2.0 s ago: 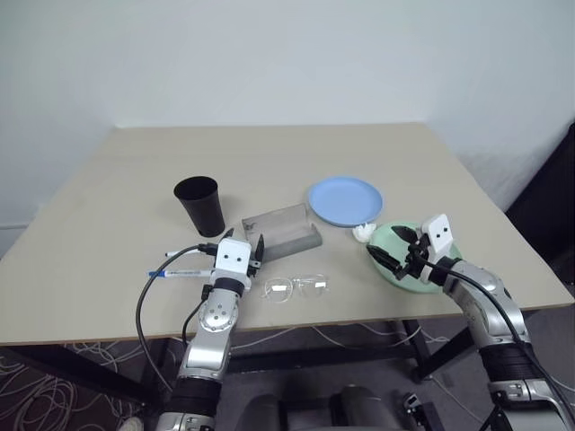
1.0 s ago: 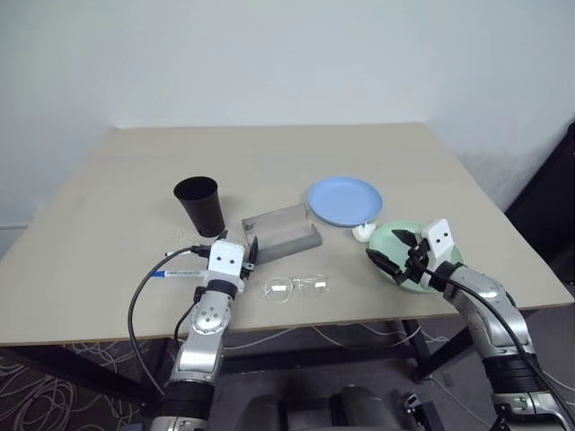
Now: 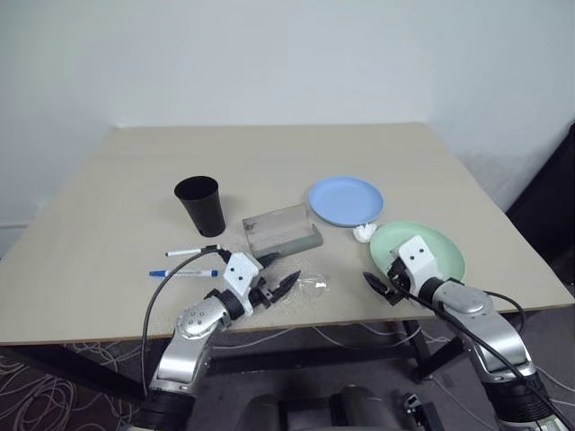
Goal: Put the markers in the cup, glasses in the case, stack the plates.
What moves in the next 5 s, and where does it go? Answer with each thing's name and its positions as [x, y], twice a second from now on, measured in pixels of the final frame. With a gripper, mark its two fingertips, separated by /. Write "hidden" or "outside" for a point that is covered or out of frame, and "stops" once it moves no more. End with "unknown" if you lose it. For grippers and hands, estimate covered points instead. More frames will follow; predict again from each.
green plate: [417, 257] [419, 256] [422, 256] [421, 231] [365, 185] [346, 198] stops
crumpled white tissue: [365, 233] [365, 233] [365, 233] [365, 233] [365, 233] [365, 233] [365, 233] [365, 228] [365, 223] [356, 197] hidden
left gripper: [280, 253]/[301, 270] [289, 259]/[308, 279] [293, 263]/[312, 284] [293, 261]/[312, 281] [293, 254]/[312, 274] [287, 256]/[305, 275] [286, 254]/[305, 273] [286, 254]/[305, 273] [286, 254]/[305, 273] [285, 254]/[305, 272] [282, 253]/[301, 273]
right gripper: [362, 272]/[390, 252] [375, 271]/[394, 258] [386, 268]/[395, 262] [387, 250]/[393, 244] [344, 212]/[351, 205] [332, 213]/[341, 194] [354, 238]/[367, 221] [355, 232]/[365, 220] [357, 225]/[364, 219] [346, 200]/[357, 193] [338, 210]/[356, 193]

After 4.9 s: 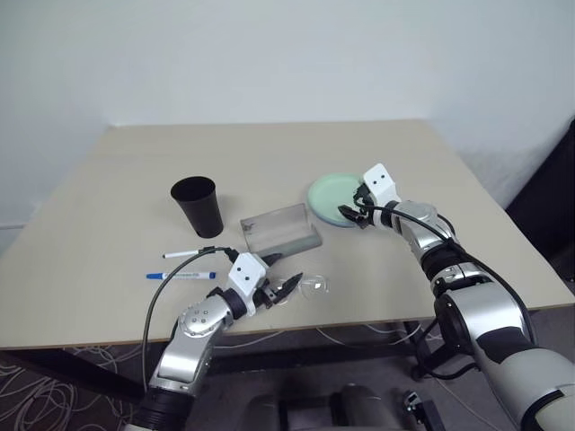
clear glasses: [296, 287] [296, 287] [296, 287] [296, 287] [301, 284] [295, 257] [287, 223] [283, 225] [286, 233] stops
left gripper: [283, 254]/[303, 273] [277, 250]/[293, 273] [288, 267]/[289, 293] [301, 275]/[298, 300] [307, 281]/[305, 292] [300, 256]/[301, 263] [292, 221]/[293, 230] [286, 225]/[287, 233] [288, 233]/[290, 241] [291, 235]/[294, 244] [291, 236]/[294, 249]
right gripper: [338, 207]/[355, 190] [338, 222]/[360, 202] [336, 252]/[357, 232] [339, 266]/[357, 245] [339, 270]/[358, 251] [338, 270]/[358, 250] [338, 268]/[357, 247] stops

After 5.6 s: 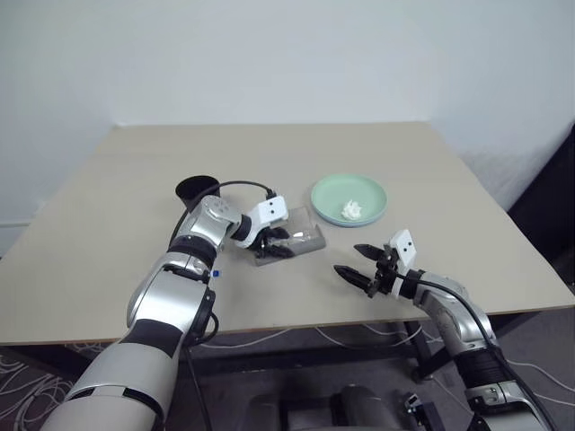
grey glasses case: [284, 234] [284, 234] [284, 234] [284, 234] [285, 234] [286, 234] [287, 234] [288, 238] [289, 241] stops
left gripper: [290, 236]/[295, 255] [283, 217]/[284, 224] [271, 211]/[273, 216] [272, 210]/[275, 214] [268, 199]/[270, 203] [263, 204]/[266, 209] [259, 208]/[261, 214] [256, 222]/[259, 227] [247, 236]/[250, 241] [231, 251]/[229, 266] [207, 256]/[200, 288]
right gripper: [333, 266]/[353, 246] [333, 267]/[352, 246] [332, 268]/[352, 247] [332, 268]/[351, 248] [330, 269]/[350, 248] [330, 269]/[350, 249] [330, 269]/[350, 250] [327, 269]/[348, 248] [327, 270]/[347, 249] [323, 269]/[343, 249] [320, 269]/[339, 249]

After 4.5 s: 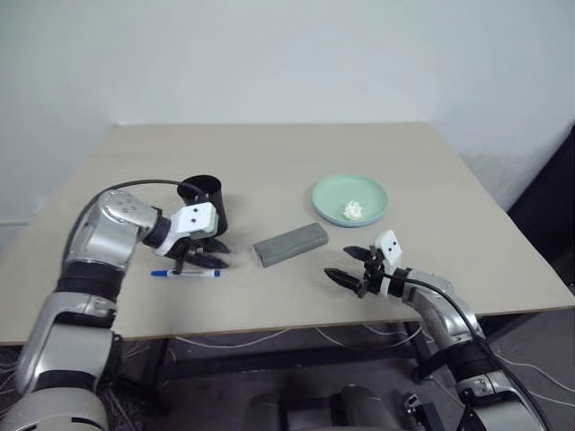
blue-capped marker: [183, 274] [183, 274] [184, 274] [193, 269] [235, 242] [226, 160] [184, 155] hidden hidden [204, 206] [204, 206]
left gripper: [231, 251]/[229, 266] [207, 256]/[200, 288] [194, 266]/[185, 295] [198, 265]/[195, 280] [237, 238]/[238, 246] [224, 158]/[233, 163] [179, 154]/[190, 155] [180, 161]/[203, 166] [193, 159]/[222, 170] [212, 231]/[221, 257] [203, 228]/[209, 252]

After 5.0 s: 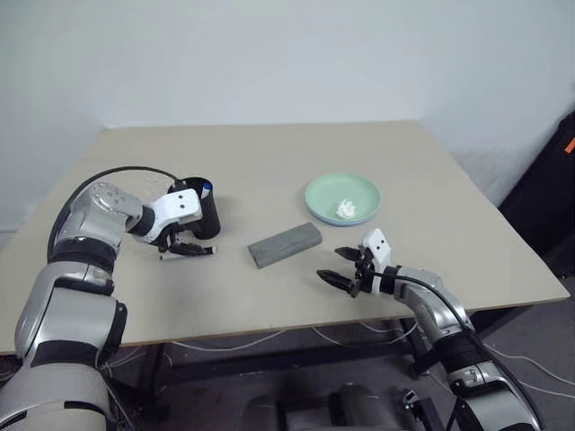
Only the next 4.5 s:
black-capped marker: [189, 254] [189, 254] [189, 259] [199, 260] [211, 260] [237, 219] [219, 153] hidden hidden hidden
left gripper: [203, 228]/[209, 252] [199, 241]/[201, 265] [194, 254]/[195, 262] [203, 255]/[205, 261] [215, 255]/[217, 261] [240, 214]/[243, 219] [217, 149]/[224, 152] [191, 137]/[202, 140] [185, 143]/[203, 148] [178, 150]/[203, 156]

